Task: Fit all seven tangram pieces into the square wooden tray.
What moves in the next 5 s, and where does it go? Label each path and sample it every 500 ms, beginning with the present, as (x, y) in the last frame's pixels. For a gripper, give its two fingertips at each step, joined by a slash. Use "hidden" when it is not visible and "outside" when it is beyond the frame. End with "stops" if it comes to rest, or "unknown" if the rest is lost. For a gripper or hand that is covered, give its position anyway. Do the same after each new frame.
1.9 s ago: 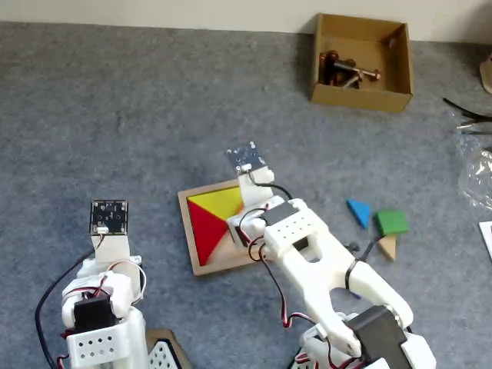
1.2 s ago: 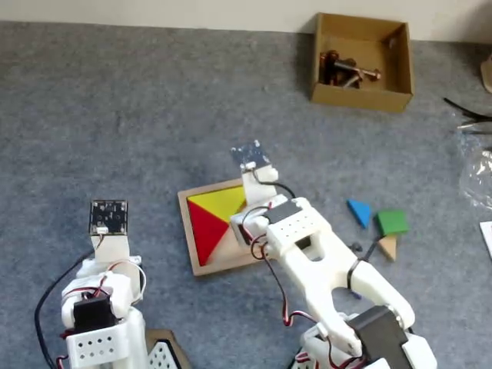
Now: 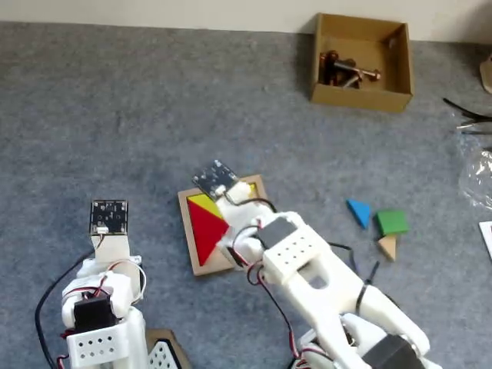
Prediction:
orange parallelogram piece: hidden (244, 222) (244, 222) (244, 220) (243, 217) (245, 214) (249, 209) (251, 202) (250, 202) (250, 201) hidden
right gripper: (242, 241)/(249, 236) (246, 252)/(253, 247) (249, 246)/(256, 241) (251, 241)/(258, 236) (252, 236)/(260, 231) (255, 231)/(263, 227) (259, 227)/(266, 222) (265, 218)/(272, 215) (269, 211)/(276, 208) (273, 204)/(281, 201) (245, 224)/(252, 218)

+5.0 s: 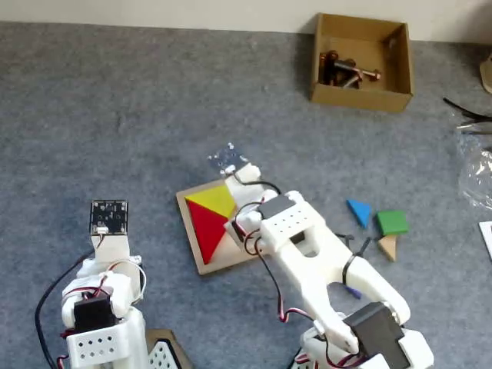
right gripper: (245, 224)/(252, 218) (241, 220)/(248, 214) (250, 215)/(257, 211) (251, 220)/(258, 215) (250, 218)/(257, 213) (250, 214)/(257, 210) (250, 212)/(257, 207) (251, 210)/(258, 204) (252, 207)/(259, 202) (276, 205)/(283, 201) (314, 206)/(322, 204)

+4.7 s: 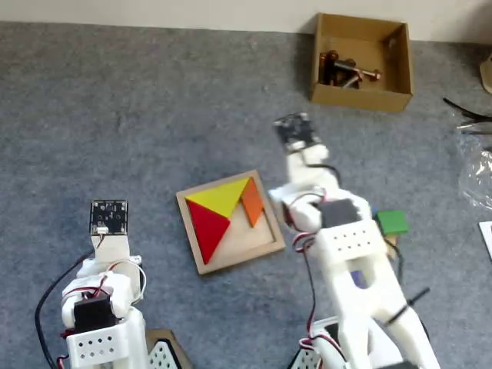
right gripper: (291, 204)/(299, 201) (330, 206)/(338, 205) (369, 208)/(377, 209) (380, 200)/(388, 201) (362, 204)/(370, 203) (349, 218)/(358, 216) (347, 223)/(355, 221) (347, 221)/(356, 219) (351, 218)/(359, 216) (355, 215)/(363, 215) (360, 213)/(368, 213)

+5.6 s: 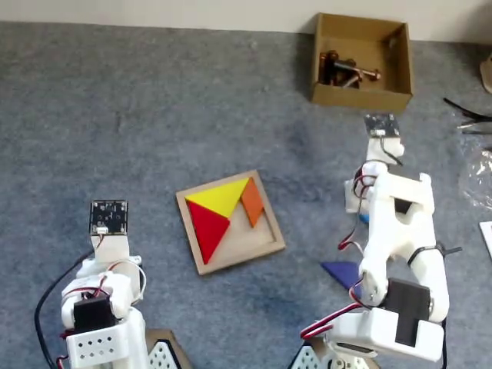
small blue triangle piece: (360, 211) (362, 211) (362, 211) hidden hidden hidden hidden hidden hidden hidden (299, 206)
right gripper: (364, 205)/(372, 205) (368, 208)/(377, 208) (362, 211)/(371, 208) (350, 212)/(358, 210) (338, 214)/(345, 210) (321, 213)/(329, 209) (315, 211)/(323, 208) (308, 213)/(316, 210) (310, 213)/(317, 209) (311, 213)/(318, 209) (311, 208)/(319, 205)

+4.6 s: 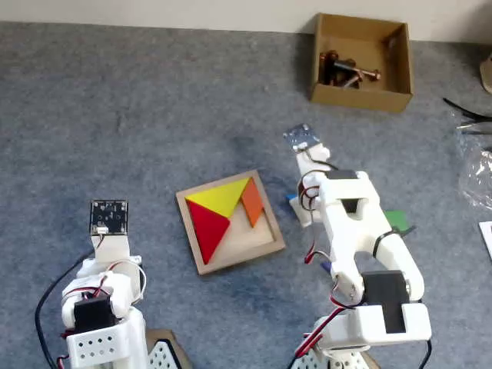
right gripper: (311, 213)/(318, 210) (312, 207)/(319, 204) (308, 203)/(316, 200) (289, 216)/(297, 212) (285, 214)/(292, 210) (285, 205)/(293, 201) (284, 211)/(292, 206) (291, 211)/(299, 207) (289, 208)/(296, 203) stops

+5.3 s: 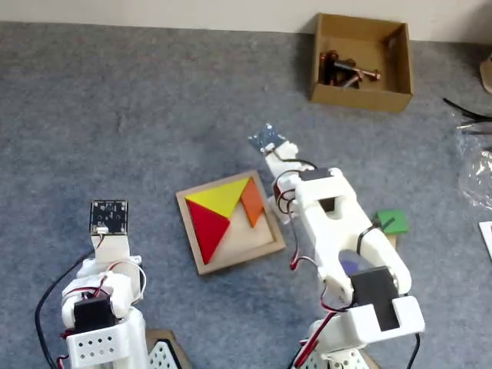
right gripper: (287, 209)/(294, 204) (281, 205)/(288, 201) (281, 208)/(288, 204) (282, 210)/(290, 206) (284, 214)/(292, 209) (285, 214)/(293, 210) (286, 208)/(293, 204) (283, 210)/(290, 205) (281, 214)/(289, 209) (281, 215)/(289, 210) (278, 213)/(285, 208)

